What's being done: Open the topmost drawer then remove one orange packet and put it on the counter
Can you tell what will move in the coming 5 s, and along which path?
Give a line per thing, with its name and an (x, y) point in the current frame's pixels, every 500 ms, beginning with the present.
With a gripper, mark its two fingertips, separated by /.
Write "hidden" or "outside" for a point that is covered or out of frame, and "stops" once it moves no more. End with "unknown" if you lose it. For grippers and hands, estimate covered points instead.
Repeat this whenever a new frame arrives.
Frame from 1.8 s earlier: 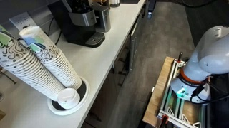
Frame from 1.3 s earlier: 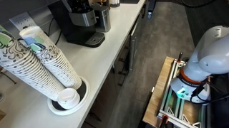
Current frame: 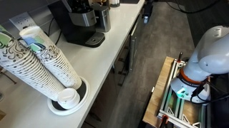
gripper: (147, 23)/(146, 24) (136, 40)/(131, 40) (135, 44)/(130, 44) (135, 44)/(130, 44) (136, 49)/(130, 49) (132, 55)/(124, 53) (130, 56)/(123, 54) (131, 57)/(124, 55) (132, 59)/(125, 56) stops

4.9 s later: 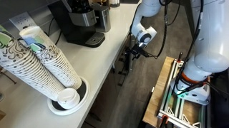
white drawer with dark front: (112, 54) (115, 54) (119, 55) (122, 55) (124, 55) stops
long orange packet: hidden (117, 45) (120, 46) (123, 46) (125, 46) stops
gripper: (132, 60)/(125, 56) (135, 60)/(127, 56) (138, 61)/(131, 57) (143, 61)/(135, 57) (146, 60)/(138, 57) (147, 53)/(139, 50) (144, 45)/(137, 44) (140, 40)/(133, 40) (136, 41)/(130, 43) (130, 46)/(127, 49) (130, 48)/(129, 52)

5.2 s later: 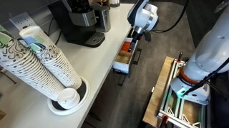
long orange packet: (126, 46) (126, 46) (126, 46) (126, 46) (125, 47) (125, 47) (125, 46) (126, 44) (128, 42) (130, 40) (135, 39)
gripper: (130, 48)/(129, 52) (131, 45)/(129, 49) (131, 44)/(129, 49) (131, 45)/(129, 50) (130, 47)/(128, 49) (130, 46)/(129, 48) (130, 45)/(129, 46) (131, 44)/(131, 45) (132, 41)/(132, 41) (137, 38)/(137, 38) (142, 36)/(142, 36)

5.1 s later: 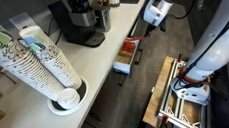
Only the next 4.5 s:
long orange packet: (136, 39) (142, 37) (143, 33) (131, 33) (120, 34) (113, 41) (108, 47) (106, 50) stops
gripper: (145, 37)/(145, 37) (152, 35)/(152, 35) (153, 31)/(153, 31) (143, 28)/(143, 28) (130, 30)/(130, 30) (121, 35)/(121, 36) (117, 41)/(117, 41) (113, 42)/(115, 45) (117, 36)/(120, 43) (127, 32)/(128, 39)

